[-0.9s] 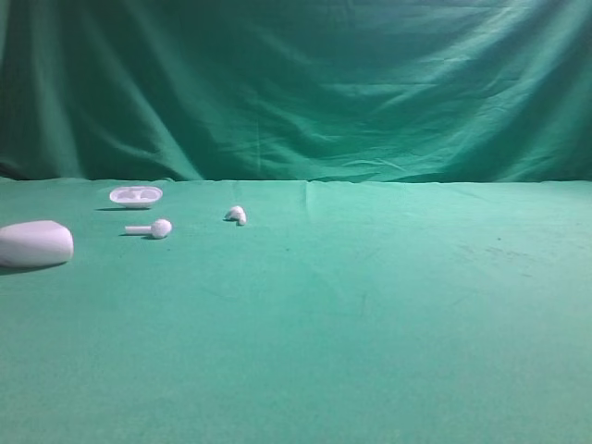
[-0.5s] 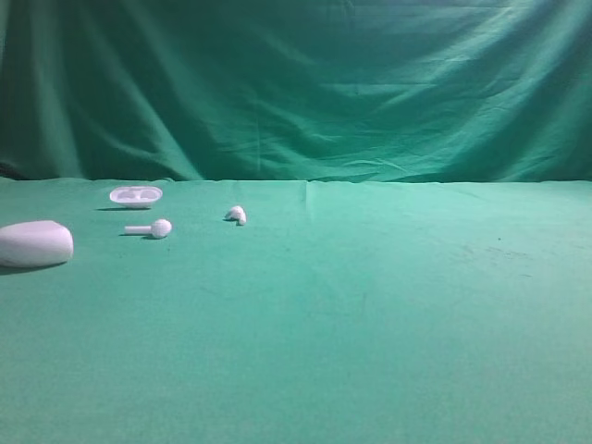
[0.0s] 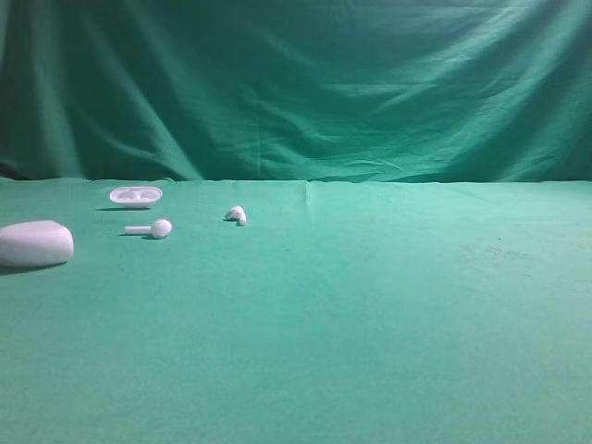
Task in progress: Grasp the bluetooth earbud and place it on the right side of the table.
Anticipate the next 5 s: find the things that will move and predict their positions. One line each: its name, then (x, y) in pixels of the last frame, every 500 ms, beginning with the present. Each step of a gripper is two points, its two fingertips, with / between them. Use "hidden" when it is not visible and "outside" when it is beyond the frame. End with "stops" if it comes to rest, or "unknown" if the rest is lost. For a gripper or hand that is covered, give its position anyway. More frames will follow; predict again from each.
small white bluetooth earbud: (236, 215) (236, 215) (236, 215) (236, 215) (236, 215) (236, 215) (236, 215) (236, 215) (246, 189) (272, 124) (297, 58)
black two-finger gripper: outside outside outside outside (300, 90)/(318, 91) (240, 146)/(284, 144) (209, 198)/(269, 193) (216, 217)/(276, 212) (232, 193)/(284, 189) (258, 127)/(298, 124) (284, 61)/(311, 59)

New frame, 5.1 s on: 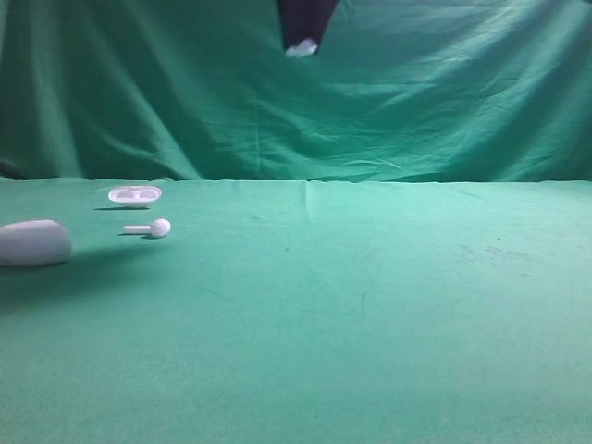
black two-finger gripper: (289, 50)/(314, 48) outside outside (512, 226)/(590, 221) (527, 235)/(590, 230) (500, 216)/(584, 210) outside outside outside outside outside

